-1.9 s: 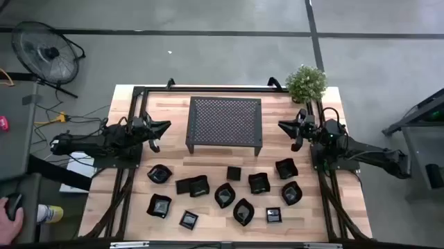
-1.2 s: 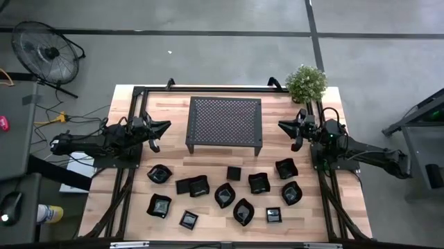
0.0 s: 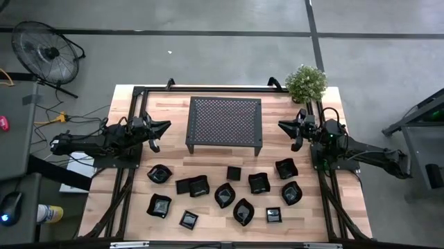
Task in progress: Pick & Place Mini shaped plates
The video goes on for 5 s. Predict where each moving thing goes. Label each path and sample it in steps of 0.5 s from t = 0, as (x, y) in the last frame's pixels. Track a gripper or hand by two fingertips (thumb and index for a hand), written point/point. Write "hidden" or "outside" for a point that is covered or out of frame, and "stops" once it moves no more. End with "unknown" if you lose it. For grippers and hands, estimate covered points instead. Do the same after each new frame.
robot's right gripper: (277, 124)/(278, 122) (277, 124)/(278, 122) (277, 126)/(277, 124) (275, 134)/(275, 132) (278, 137)/(280, 133) (284, 142)/(287, 140) (296, 157)/(301, 155) (295, 163)/(300, 161) stops

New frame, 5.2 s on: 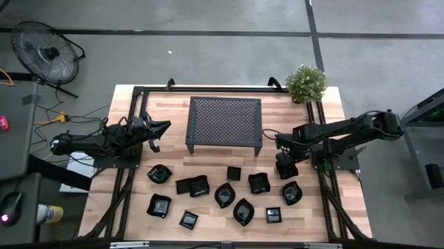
black wavy square plate: (287, 168) (287, 169) (288, 170) (287, 170) (285, 164) (279, 145) (261, 123) (253, 117) (248, 115) (247, 113) (248, 109)
hand on the right: outside outside outside outside outside outside outside outside (260, 248)/(275, 243) (259, 248)/(277, 239) (258, 246)/(279, 233)
robot's right gripper: (291, 164)/(296, 162) (292, 164)/(295, 163) (293, 164)/(293, 163) (292, 163)/(292, 163) (291, 158)/(291, 158) (285, 138)/(285, 138) (268, 114)/(268, 114) (250, 108)/(250, 108) (254, 108)/(254, 108) (251, 109)/(251, 109) (254, 104)/(254, 104)

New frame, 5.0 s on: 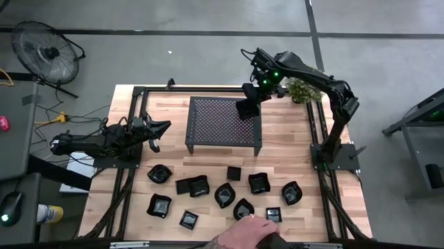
robot's right gripper: (254, 104)/(254, 104) (254, 104)/(254, 104) (253, 105)/(253, 105) (250, 106)/(256, 105) (258, 108)/(265, 107) (271, 123)/(277, 120) (281, 150)/(287, 146) (283, 167)/(289, 162) (278, 176)/(285, 172) (273, 184)/(280, 181) (270, 182)/(277, 180)

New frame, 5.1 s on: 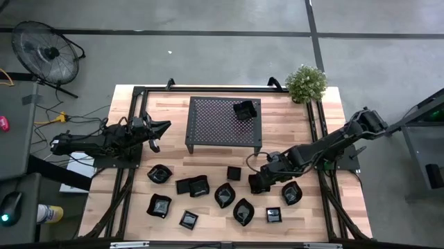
black wavy square plate: (259, 183) (259, 183) (259, 183) (259, 183) (259, 183) (259, 183) (259, 183) (260, 183) (260, 184) (259, 180) (256, 167)
robot's right gripper: (270, 183)/(277, 181) (268, 185)/(275, 182) (266, 185)/(273, 183) (265, 185)/(272, 182) (265, 185)/(272, 183) (265, 183)/(271, 181) (266, 182)/(269, 181) (268, 182)/(268, 181) (268, 183)/(268, 183) (268, 181)/(268, 181) (263, 170)/(263, 170)

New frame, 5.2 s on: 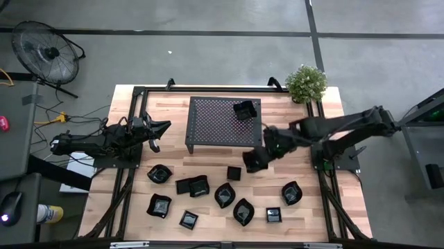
black wavy square plate: (255, 161) (251, 139) (247, 117) (244, 98) (246, 101) (246, 105) (245, 107) stops
hand on the right: outside outside outside outside (292, 248)/(282, 241) (287, 248)/(275, 239) (282, 247)/(269, 238) (279, 247)/(267, 237) stops
robot's right gripper: (263, 158)/(263, 158) (258, 116)/(258, 116) (254, 107)/(254, 107) (251, 98)/(251, 98) (253, 99)/(253, 99) (253, 103)/(253, 103) (251, 105)/(251, 105) stops

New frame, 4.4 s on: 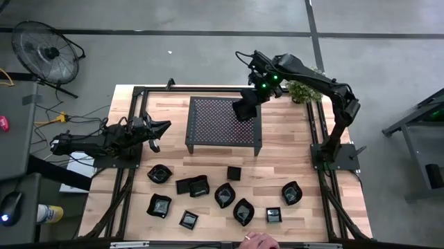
robot's right gripper: (251, 107)/(252, 107) (252, 107)/(253, 106) (251, 106)/(255, 105) (252, 106)/(256, 104) (258, 108)/(262, 106) (268, 125)/(271, 121) (270, 140)/(272, 135) (272, 158)/(276, 153) (261, 192)/(265, 189) (255, 196)/(259, 193) (266, 196)/(271, 194)

